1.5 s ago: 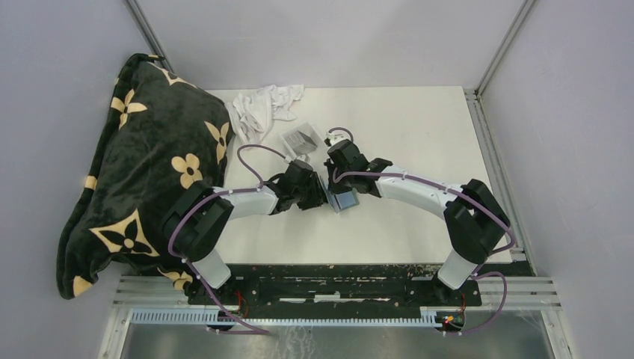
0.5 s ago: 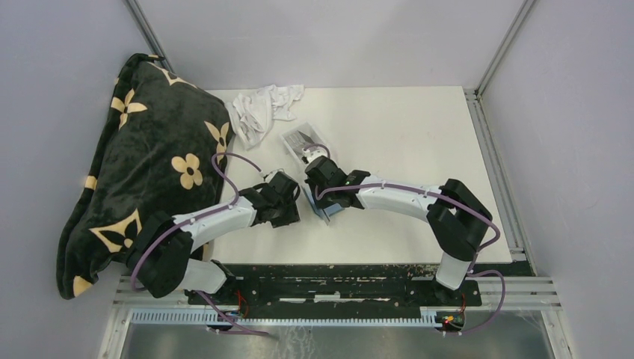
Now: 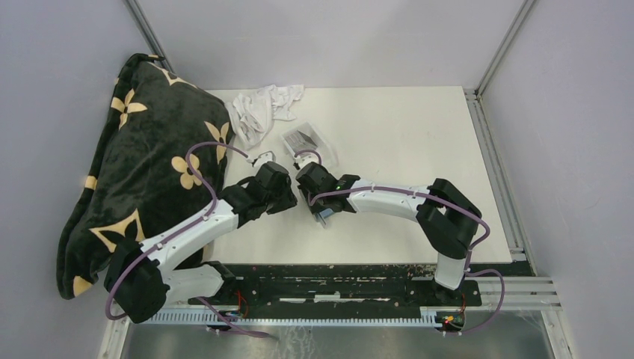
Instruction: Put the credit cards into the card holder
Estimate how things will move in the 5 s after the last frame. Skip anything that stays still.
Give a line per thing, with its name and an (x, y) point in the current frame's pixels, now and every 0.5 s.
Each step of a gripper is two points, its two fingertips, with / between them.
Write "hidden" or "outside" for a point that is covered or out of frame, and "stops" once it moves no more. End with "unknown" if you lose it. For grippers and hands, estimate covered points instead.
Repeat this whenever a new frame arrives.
robot's left gripper: (284, 203)/(295, 199) (284, 200)/(299, 193) (285, 200)/(301, 191) (288, 198)/(303, 188) (286, 197)/(302, 187) (287, 196)/(302, 187) (290, 197)/(305, 187) (287, 195)/(302, 185) (292, 199)/(308, 190) (293, 199)/(307, 191) (289, 202)/(300, 195)

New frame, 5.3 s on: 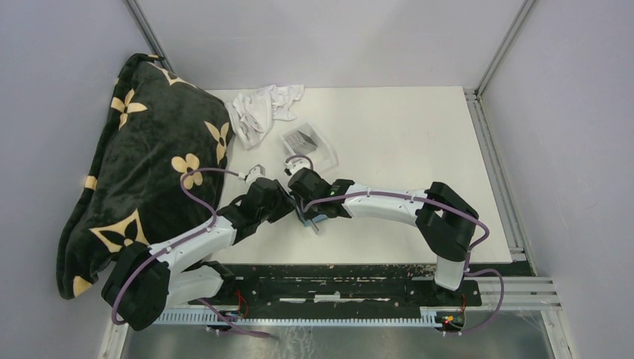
robot's left gripper: (286, 208)/(296, 202) (279, 217)/(288, 212) (274, 223)/(283, 217) (274, 219)/(282, 213) (277, 216)/(282, 212) (277, 218)/(281, 215) (277, 217)/(280, 215) (277, 217)/(281, 215) (277, 218)/(281, 215) (276, 220)/(282, 215) (274, 223)/(279, 219)
robot's right gripper: (304, 211)/(304, 211) (304, 209)/(304, 209) (301, 201)/(301, 201) (301, 195)/(301, 195) (302, 199)/(302, 199) (300, 197)/(300, 197) (301, 199)/(301, 199) (300, 200)/(300, 200) (299, 200)/(299, 200) (297, 201)/(297, 201) (295, 204)/(295, 204)

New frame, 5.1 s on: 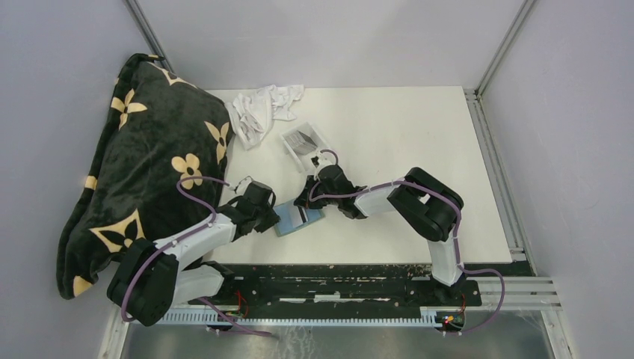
blue card holder: (298, 216) (298, 215) (299, 216) (299, 216) (301, 216) (304, 217) (308, 217) (311, 217) stops
robot's left gripper: (274, 222)/(279, 219) (275, 221)/(279, 218) (276, 221)/(279, 218) (275, 220)/(277, 218) (275, 220)/(277, 219) (279, 221)/(282, 219) (285, 219)/(287, 218) (287, 218)/(290, 216) stops
robot's right gripper: (295, 204)/(295, 204) (296, 205)/(296, 205) (296, 205)/(296, 205) (290, 206)/(290, 206) (289, 207)/(292, 207) (293, 210)/(302, 207) (303, 210)/(314, 206) (305, 210)/(316, 207) (302, 211)/(313, 208) (304, 210)/(316, 207) (310, 214)/(321, 212)

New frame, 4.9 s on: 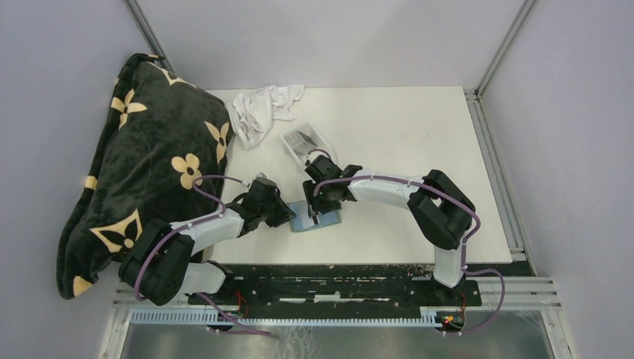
robot's left gripper: (291, 217)/(294, 215) (292, 217)/(296, 215) (293, 218)/(297, 215) (294, 218)/(298, 216) (295, 218)/(299, 215) (295, 217)/(301, 213) (293, 217)/(303, 210) (283, 221)/(301, 208) (276, 198)/(295, 182) (276, 190)/(294, 174) (272, 180)/(289, 163)
robot's right gripper: (310, 215)/(321, 212) (307, 215)/(318, 213) (306, 217)/(317, 215) (303, 220)/(314, 217) (301, 221)/(312, 219) (302, 221)/(314, 217) (308, 208)/(320, 205) (304, 165)/(316, 161) (299, 139)/(315, 133) (299, 136)/(314, 133) (292, 136)/(305, 134)

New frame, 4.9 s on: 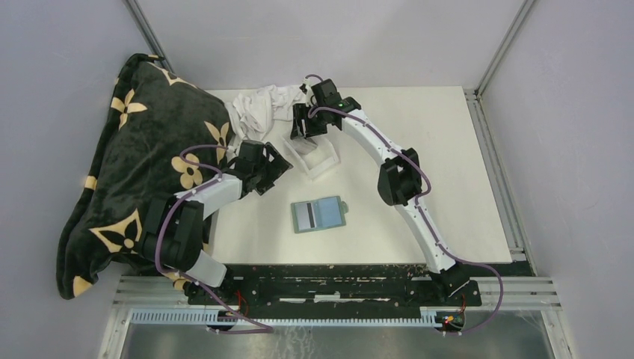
black card: hidden hidden hidden hidden hidden hidden (318, 141) (328, 135) (339, 135) (336, 166) (328, 181)
robot's left gripper: (273, 182)/(290, 166) (270, 173)/(284, 155) (273, 166)/(287, 147) (278, 167)/(295, 151) (280, 168)/(298, 152) (280, 168)/(298, 152) (282, 169)/(300, 154) (277, 162)/(296, 146) (284, 150)/(301, 136) (307, 165)/(318, 159) (316, 174)/(321, 174)
robot's right gripper: (292, 137)/(306, 135) (291, 135)/(304, 134) (293, 135)/(303, 134) (298, 136)/(307, 134) (304, 139)/(311, 138) (307, 138)/(310, 137) (311, 137)/(313, 137) (328, 125)/(328, 125) (341, 126)/(341, 126) (342, 155)/(342, 155) (334, 171)/(334, 171)

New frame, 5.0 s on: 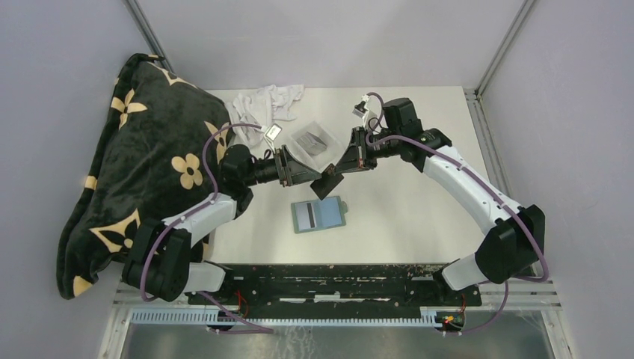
black card: (327, 181) (322, 185) (320, 186) (320, 188) (321, 191) (321, 193) (315, 202) (308, 212) (306, 215) (314, 211) (313, 210)
robot's left gripper: (317, 175)/(321, 175) (319, 180)/(321, 180) (319, 184)/(320, 184) (316, 185)/(316, 185) (317, 185)/(317, 185) (316, 187)/(316, 187) (303, 195)/(303, 195) (303, 210)/(303, 210) (299, 214)/(299, 214) (310, 210)/(310, 210) (307, 209)/(307, 209)
robot's right gripper: (334, 171)/(334, 171) (329, 174)/(329, 174) (327, 175)/(327, 175) (329, 176)/(329, 176) (329, 178)/(329, 178) (327, 179)/(329, 180) (331, 175)/(335, 177) (336, 195)/(336, 195) (344, 208)/(344, 208) (349, 212)/(349, 212) (348, 213)/(348, 213)

